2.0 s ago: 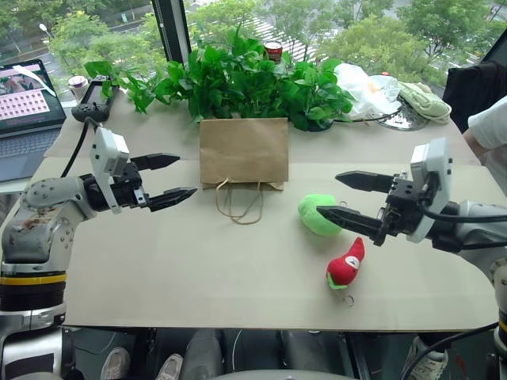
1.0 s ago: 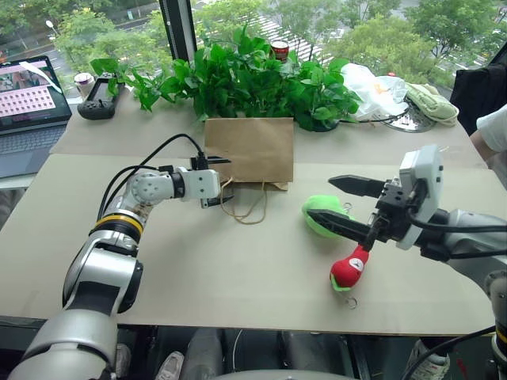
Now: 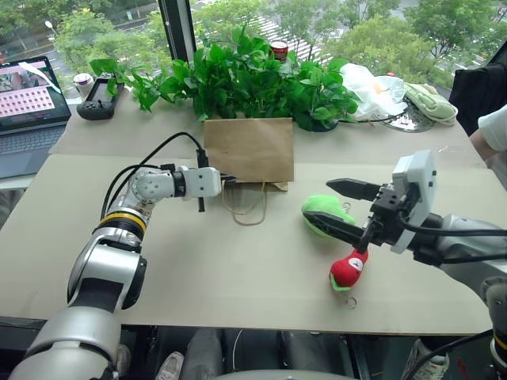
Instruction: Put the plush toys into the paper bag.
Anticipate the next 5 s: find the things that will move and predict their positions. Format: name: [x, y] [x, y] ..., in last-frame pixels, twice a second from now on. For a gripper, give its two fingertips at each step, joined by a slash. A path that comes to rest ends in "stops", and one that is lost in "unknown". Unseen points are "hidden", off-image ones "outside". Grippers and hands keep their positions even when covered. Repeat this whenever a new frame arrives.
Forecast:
green plush toy: [323, 215] [323, 215] hidden [323, 215] [323, 215] [323, 215] [325, 216] [327, 216] [327, 215] [292, 190] [274, 183]
left gripper: [236, 177]/[236, 180] [233, 153]/[233, 156] [233, 148]/[233, 151] [238, 146]/[238, 149] [238, 139]/[238, 142] [237, 137]/[237, 140] [238, 138]/[238, 141] [238, 138]/[238, 141] [238, 138]/[238, 141] [240, 136]/[239, 139] [243, 128]/[243, 132]
right gripper: [326, 184]/[303, 214] [309, 190]/[287, 215] [284, 191]/[271, 199] [260, 171]/[254, 179] [255, 188]/[250, 194] [255, 188]/[250, 196] [291, 192]/[280, 206] [324, 200]/[305, 221] [327, 208]/[318, 219] [296, 184]/[283, 194] [280, 176]/[267, 188]

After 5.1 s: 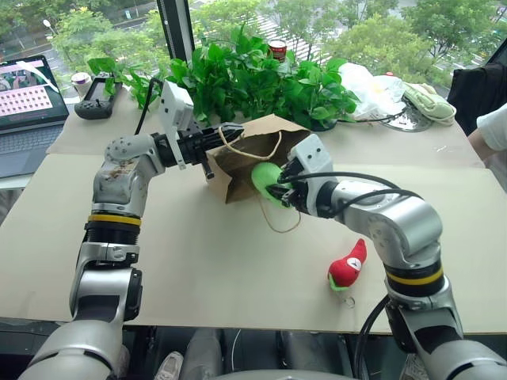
green plush toy: [272, 183] [264, 156] [253, 156] stops
red chili plush toy: [348, 268] [348, 268] [348, 268] [348, 268] [347, 268] [344, 267] [337, 247] [309, 181] [283, 165] [261, 164] [251, 168]
left gripper: [243, 127]/[244, 130] [250, 134]/[250, 137] [249, 134]/[249, 137] [243, 135]/[243, 138] stops
right gripper: [278, 176]/[265, 188] [265, 149]/[257, 161] [291, 135]/[269, 162] [351, 218]/[329, 242] [361, 240]/[351, 279] [344, 248]/[337, 279] [336, 244]/[332, 252] [310, 177]/[305, 184] [285, 162]/[280, 171] [265, 162]/[260, 170] [274, 158]/[259, 185]

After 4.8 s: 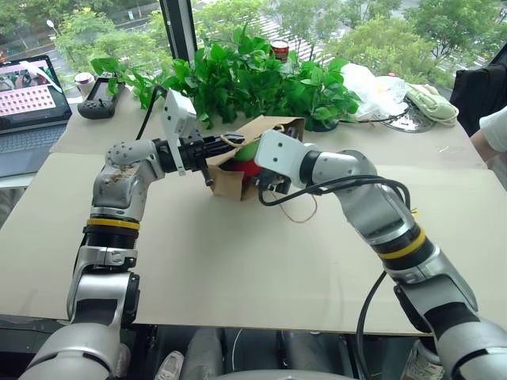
brown paper bag: [258, 157] [258, 157] [258, 158] [259, 158] [262, 161] [283, 172] [279, 170] [268, 165] [265, 164] stops
green plush toy: [250, 153] [251, 155] [251, 156] [253, 157] [261, 161] [280, 175] [274, 174] [262, 166] stops
red chili plush toy: [250, 168] [252, 167] [252, 168] [253, 169] [264, 170] hidden hidden [267, 170] stops
left gripper: [245, 137]/[245, 140] [245, 138]/[245, 141] [246, 138]/[246, 141] [247, 139]/[247, 142] [267, 139]/[267, 142] [260, 145]/[261, 148] [261, 139]/[262, 143] [263, 133]/[264, 144] [235, 141]/[242, 149] [200, 152]/[214, 155] [205, 164]/[220, 173]
right gripper: [262, 153]/[252, 180] [292, 165]/[269, 193] [289, 186]/[268, 211] [281, 201]/[276, 206] [289, 183]/[285, 185] [292, 168]/[289, 171] [295, 164]/[292, 167] [299, 147]/[281, 163] [311, 136]/[289, 156] [326, 127]/[303, 148] [298, 156]/[289, 165]

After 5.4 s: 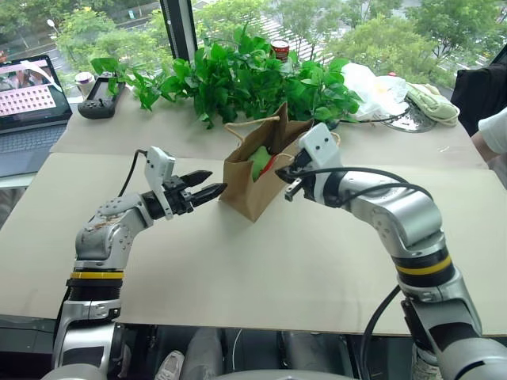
brown paper bag: [264, 164] [264, 162] [264, 157] [262, 155] [261, 150] [267, 152] [273, 153] [276, 171] [276, 196] [275, 220] [274, 230]
green plush toy: [260, 165] [258, 165] [257, 164] hidden hidden hidden hidden hidden hidden hidden [272, 226]
left gripper: [212, 173]/[227, 185] [226, 176]/[242, 190] [239, 180]/[253, 196] [242, 178]/[257, 193] [244, 166]/[261, 181] [243, 166]/[254, 176] [242, 166]/[247, 172] [236, 176]/[237, 179] [232, 195]/[233, 199] [228, 215]/[230, 218] [220, 212]/[221, 226]
right gripper: [278, 169]/[275, 172] [267, 164]/[264, 167] [262, 161]/[259, 164] [261, 161]/[257, 164] [260, 162]/[257, 165] [280, 163]/[277, 166] [301, 164]/[298, 167] [331, 169]/[329, 171] [340, 182]/[338, 185] [348, 195]/[348, 198] [350, 202]/[350, 204]

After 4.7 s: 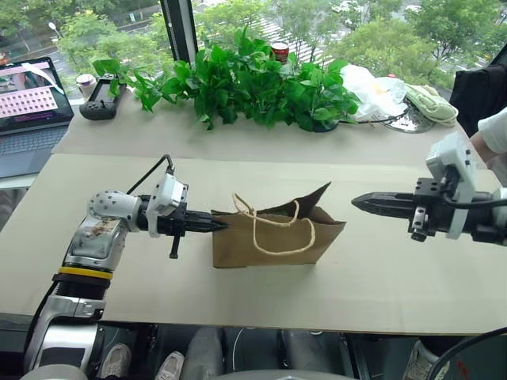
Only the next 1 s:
left gripper: [227, 222]/[228, 226] [213, 205]/[214, 225] [198, 188]/[197, 220]

